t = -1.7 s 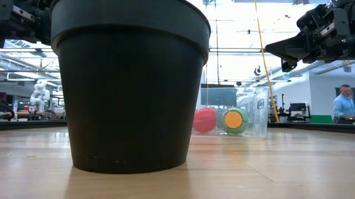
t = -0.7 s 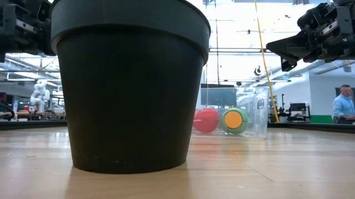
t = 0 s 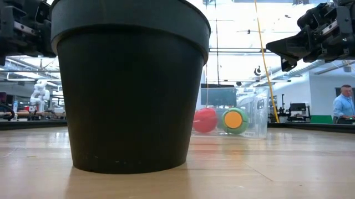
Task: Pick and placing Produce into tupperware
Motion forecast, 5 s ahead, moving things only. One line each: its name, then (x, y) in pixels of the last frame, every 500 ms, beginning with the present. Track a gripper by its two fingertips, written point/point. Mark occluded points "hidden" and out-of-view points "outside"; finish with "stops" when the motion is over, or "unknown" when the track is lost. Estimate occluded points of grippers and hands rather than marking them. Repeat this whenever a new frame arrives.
robot's left gripper: (100, 32)/(100, 32) (101, 39)/(101, 39) (101, 39)/(101, 39) (100, 42)/(100, 42) (102, 44)/(102, 44) stops
robot's right gripper: (266, 49)/(266, 49) (262, 49)/(262, 49) (259, 51)/(259, 51) (261, 43)/(261, 43) stops

